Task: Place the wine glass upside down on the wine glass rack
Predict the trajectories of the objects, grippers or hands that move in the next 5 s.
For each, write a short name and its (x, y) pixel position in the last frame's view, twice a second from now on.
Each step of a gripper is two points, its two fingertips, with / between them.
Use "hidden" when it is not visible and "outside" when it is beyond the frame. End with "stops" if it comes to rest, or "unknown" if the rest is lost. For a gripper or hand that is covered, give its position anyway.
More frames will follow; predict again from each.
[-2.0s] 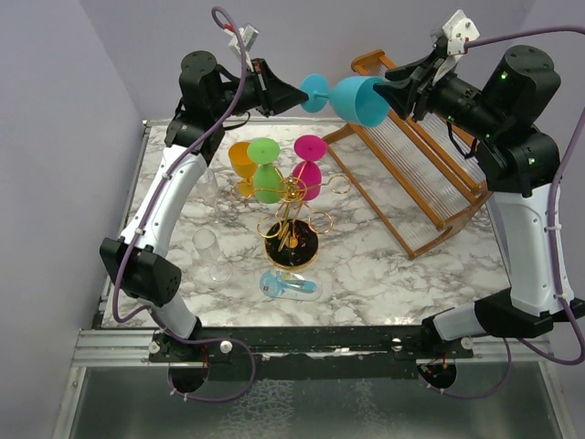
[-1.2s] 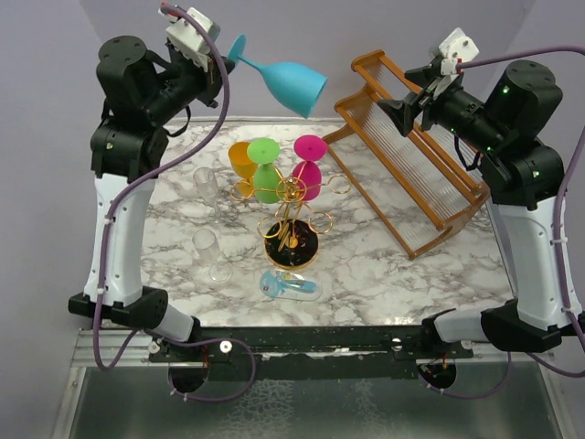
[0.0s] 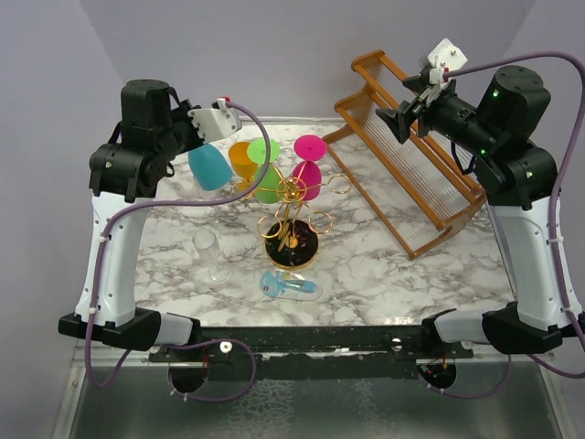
blue wine glass: (207, 160) (225, 178) (240, 189) (249, 199) (252, 207) (252, 211) (248, 216) (245, 219) (243, 223) (241, 227) (243, 229)
robot's left gripper: (182, 123)/(182, 124) (207, 139)/(207, 140) (227, 151)/(227, 151) (242, 158)/(242, 159) (250, 164)/(250, 165) (254, 171)/(254, 172) (253, 176)/(253, 177) (251, 179)/(251, 179) (247, 181)/(247, 181) (244, 188)/(244, 188) (242, 189)/(241, 191)

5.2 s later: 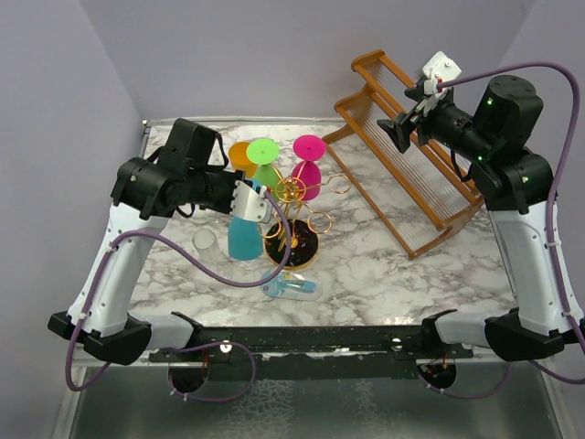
blue wine glass: (245, 229) (247, 216) (242, 205) stops
orange wine glass: (244, 166) (244, 166) (244, 166) (244, 166) (244, 166) (244, 166) (244, 166) (244, 165) (244, 163) (240, 152) (230, 133)
robot's left gripper: (241, 192)/(240, 195) (239, 198)/(237, 206) (238, 187)/(235, 213) (198, 139)/(225, 175) (179, 115)/(215, 128) (205, 129)/(230, 137) (217, 136)/(237, 141) (227, 146)/(238, 149) (233, 149)/(235, 149) (232, 144)/(232, 144) (220, 123)/(221, 123)
robot's right gripper: (379, 119)/(404, 91) (381, 120)/(407, 92) (381, 121)/(407, 91) (380, 126)/(411, 92) (372, 132)/(400, 98) (366, 139)/(391, 104) (360, 145)/(384, 112) (358, 144)/(382, 112) (356, 143)/(381, 112) stops

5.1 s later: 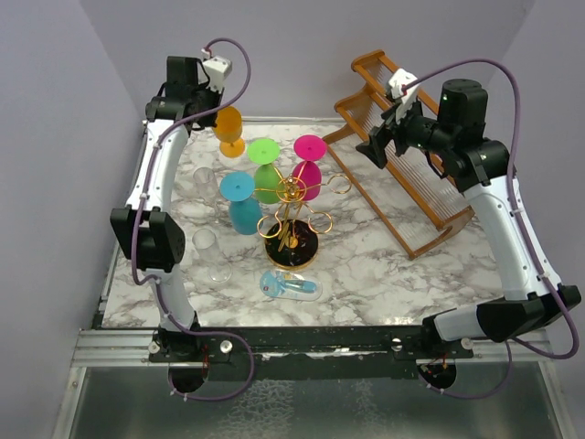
orange wine glass: (229, 130) (229, 79) (257, 59) (307, 78) (317, 85) (319, 89) (322, 96) (333, 103) (355, 112) (377, 142) (389, 187)
robot's left gripper: (216, 115)/(216, 115) (189, 57)/(190, 57) (230, 44)/(231, 44) (281, 61)/(282, 61) (292, 66)/(292, 66) (294, 69)/(294, 70) (299, 75)/(299, 75) (298, 87)/(305, 95) (273, 79)/(296, 104) (232, 68)/(269, 92) (208, 57)/(249, 79)
robot's right gripper: (357, 146)/(381, 116) (363, 145)/(389, 113) (360, 124)/(388, 95) (350, 109)/(376, 87) (349, 104)/(372, 92) (351, 103)/(365, 96) (357, 99)/(359, 98) (371, 92)/(373, 91) (399, 85)/(401, 84) (425, 99)/(427, 98) (425, 151)/(427, 150)

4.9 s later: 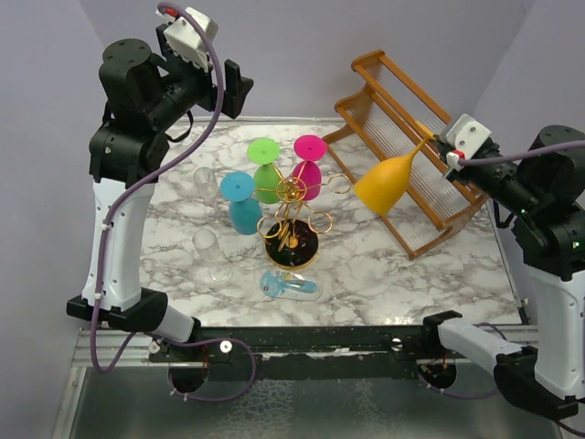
orange wine glass: (390, 177) (384, 218) (381, 232) (373, 232) (359, 225) (351, 211) (345, 214) (341, 216) (336, 218) (330, 216) (328, 214)
robot's left gripper: (212, 57)/(252, 80) (208, 59)/(248, 81) (206, 60)/(246, 82) (198, 62)/(239, 82) (193, 59)/(235, 79) (188, 57)/(231, 76) stops
robot's right gripper: (430, 138)/(431, 136) (413, 174)/(414, 172) (401, 186)/(402, 184) (388, 185)/(388, 183) (368, 180)/(368, 179) (358, 166)/(358, 164) (350, 170)/(350, 169) (343, 175)/(343, 174) (338, 178)/(338, 176) (332, 179)/(332, 177) (327, 178)/(327, 177)

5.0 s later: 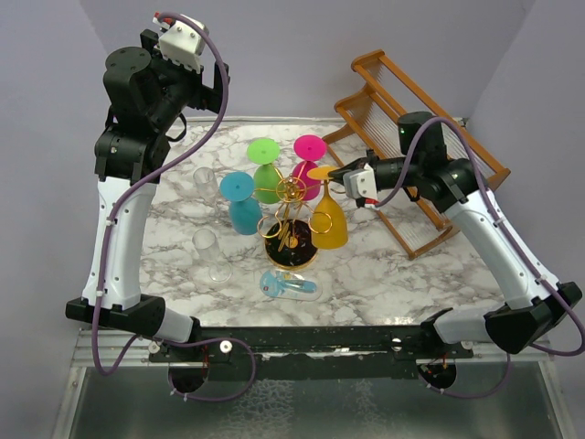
orange wine glass: (328, 214) (332, 211) (335, 208) (337, 203) (339, 198) (340, 193) stops
robot's left gripper: (184, 57)/(227, 76) (184, 57)/(228, 76) (185, 57)/(229, 77) (186, 57)/(229, 77) (188, 59)/(230, 79) (189, 61)/(231, 82) (187, 63)/(229, 85) (183, 68)/(225, 89) (175, 68)/(219, 88) (171, 71)/(214, 91) (170, 101)/(211, 121)
robot's right gripper: (328, 177)/(327, 176) (331, 177)/(330, 175) (336, 174)/(335, 172) (338, 170)/(338, 167) (346, 178)/(345, 171) (351, 182)/(350, 169) (360, 193)/(359, 178) (372, 211)/(375, 180) (378, 215)/(392, 174) (381, 188)/(411, 151) (373, 173)/(404, 141)

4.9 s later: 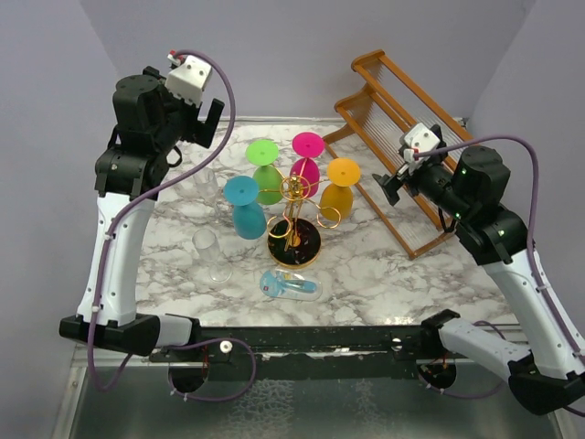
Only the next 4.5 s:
robot's left gripper: (171, 97)/(212, 117) (165, 134)/(203, 155) (169, 162)/(205, 183) (159, 172)/(193, 187) (165, 162)/(197, 176) (189, 162)/(206, 168) (204, 162)/(214, 166) (202, 166)/(212, 170) (202, 167)/(211, 171) (197, 169)/(210, 174)
robot's right gripper: (373, 173)/(405, 141) (379, 163)/(413, 133) (380, 163)/(414, 133) (379, 165)/(411, 135) stops

